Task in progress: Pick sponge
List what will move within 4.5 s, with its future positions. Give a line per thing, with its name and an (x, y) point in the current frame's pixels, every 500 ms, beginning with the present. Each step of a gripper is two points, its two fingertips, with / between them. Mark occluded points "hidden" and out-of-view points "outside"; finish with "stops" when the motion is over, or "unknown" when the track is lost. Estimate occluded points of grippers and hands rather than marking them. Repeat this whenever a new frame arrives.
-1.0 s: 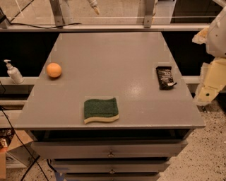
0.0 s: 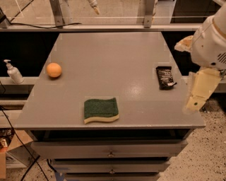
green and yellow sponge: (101, 111) (101, 111) (101, 111) (101, 111) (101, 111) (101, 111) (101, 111) (101, 109) (99, 105) (102, 101)
robot gripper: (176, 48)/(189, 111) (165, 55)/(180, 118) (155, 62)/(171, 126) (136, 65)/(150, 125) (116, 69)/(129, 124) (102, 75)/(113, 124) (99, 84)/(108, 125) (97, 91)/(103, 123) (97, 93)/(100, 113) (100, 89)/(105, 110)

